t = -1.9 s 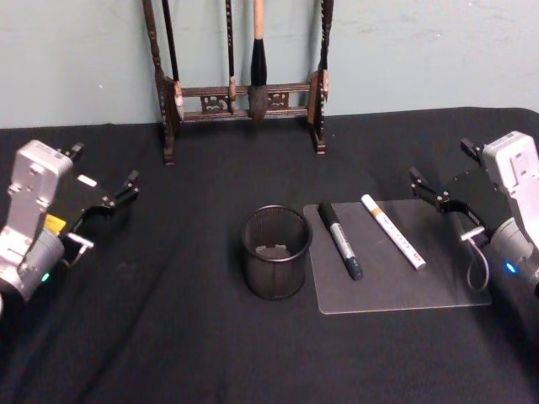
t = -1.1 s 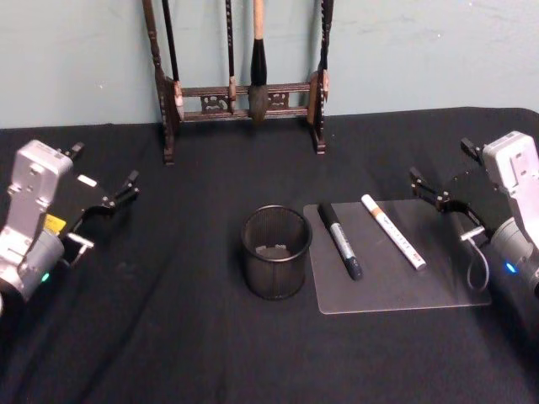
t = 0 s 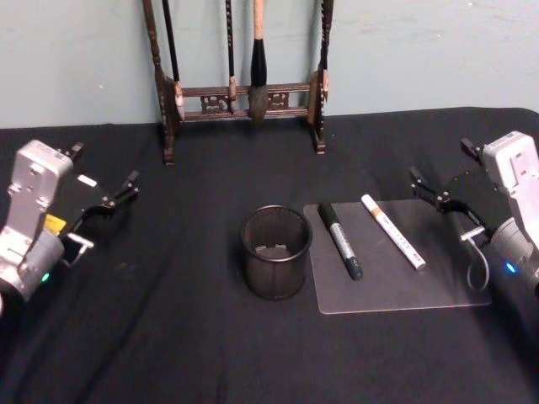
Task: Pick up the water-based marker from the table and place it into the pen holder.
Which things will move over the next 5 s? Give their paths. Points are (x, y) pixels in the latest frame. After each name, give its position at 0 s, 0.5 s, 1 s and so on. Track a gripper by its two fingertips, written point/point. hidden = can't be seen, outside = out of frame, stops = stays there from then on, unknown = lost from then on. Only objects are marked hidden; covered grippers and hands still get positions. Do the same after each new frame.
robot's right gripper: (416, 176)/(465, 148) (416, 176)/(465, 148) (416, 176)/(464, 149) (398, 189)/(442, 163) (377, 209)/(415, 182) (367, 222)/(403, 196) (364, 228)/(400, 203) (363, 232)/(399, 208) (362, 237)/(398, 212) (361, 237)/(397, 213) (364, 234)/(393, 214)

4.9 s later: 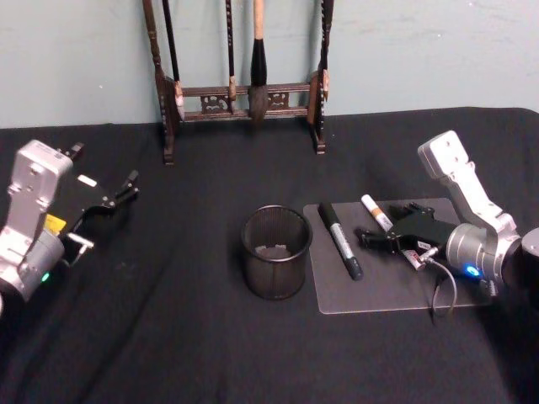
white paint marker: (393, 232) (390, 232) (389, 232) (388, 209) (373, 163) (328, 147) (284, 165) (266, 182) (258, 195) (255, 201) (266, 227)
robot's right gripper: (363, 235)/(394, 213) (371, 229)/(387, 218) (376, 227)/(383, 222) (376, 208)/(383, 203) (365, 144)/(373, 139) (311, 140)/(319, 134) (267, 154)/(274, 148) (251, 176)/(257, 170) (245, 186)/(251, 180) (244, 190)/(250, 184) (234, 196)/(256, 175)

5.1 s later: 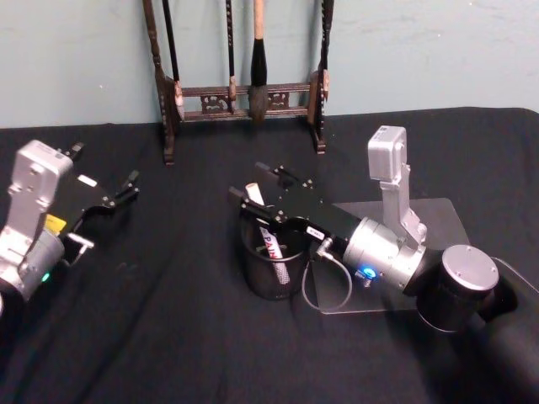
robot's right gripper: (233, 197)/(257, 174) (243, 193)/(277, 163) (301, 172)/(340, 146) (327, 206)/(366, 181) (319, 231)/(356, 205) (313, 238)/(350, 213) (314, 237)/(351, 213) (313, 239)/(349, 215) (313, 240)/(350, 215) (315, 238)/(347, 217) (324, 233)/(339, 223)

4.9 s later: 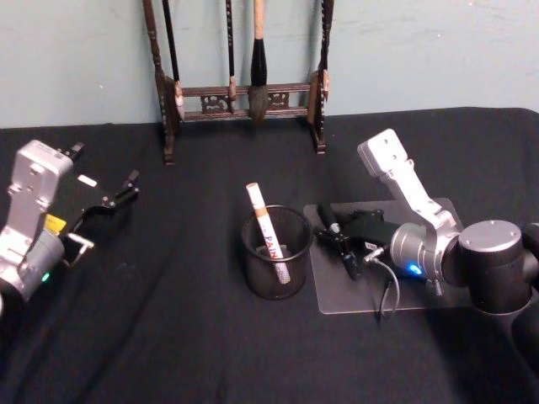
black marker: (340, 241) (341, 237) (340, 214) (326, 186) (308, 157) (275, 181) (268, 191) (267, 198) (267, 204) (265, 219) (264, 238)
robot's right gripper: (322, 234)/(340, 221) (327, 231)/(336, 225) (325, 214)/(335, 208) (325, 151)/(335, 144) (293, 144)/(302, 136) (259, 169)/(267, 160) (251, 178)/(259, 169) (252, 186)/(260, 177) (250, 192)/(258, 184) (247, 194)/(259, 181) (239, 201)/(267, 172)

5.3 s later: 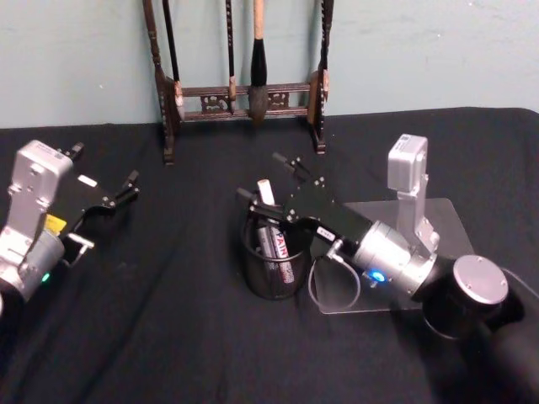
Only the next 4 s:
robot's right gripper: (240, 197)/(274, 164) (294, 146)/(335, 121) (364, 151)/(410, 130) (372, 175)/(417, 154) stops

